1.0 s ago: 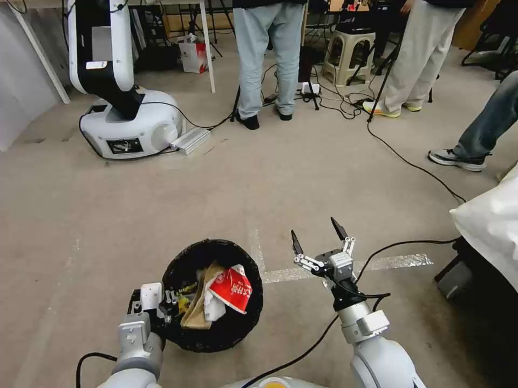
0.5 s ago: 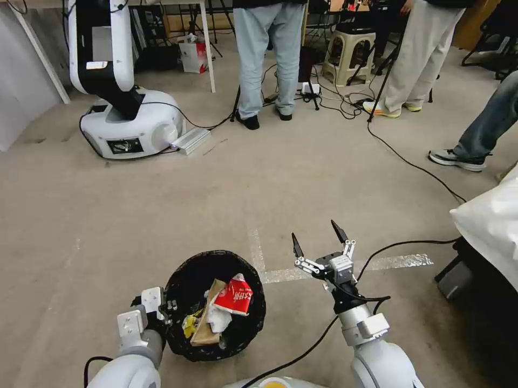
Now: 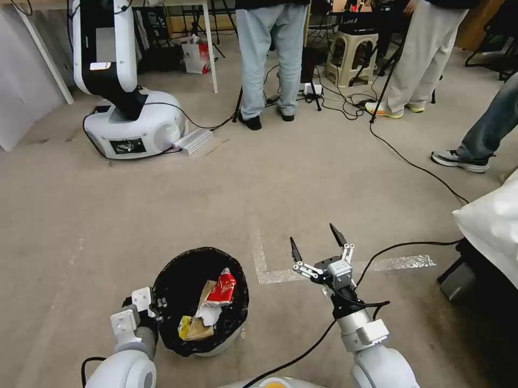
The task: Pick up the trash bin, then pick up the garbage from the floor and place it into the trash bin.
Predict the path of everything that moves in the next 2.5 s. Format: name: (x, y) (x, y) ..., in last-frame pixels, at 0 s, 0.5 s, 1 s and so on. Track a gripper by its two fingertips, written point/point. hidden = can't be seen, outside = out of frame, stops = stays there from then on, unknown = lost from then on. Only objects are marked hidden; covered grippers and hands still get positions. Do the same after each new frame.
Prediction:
robot's left gripper: (163, 300)/(163, 300) (156, 292)/(175, 285) (144, 276)/(180, 264) (139, 251)/(182, 248) (159, 260)/(201, 261) (160, 263)/(202, 264)
robot's right gripper: (330, 226)/(292, 239) (328, 228)/(290, 242) (325, 230)/(287, 244) (328, 228)/(290, 240) (329, 235)/(290, 243) (328, 237)/(288, 245)

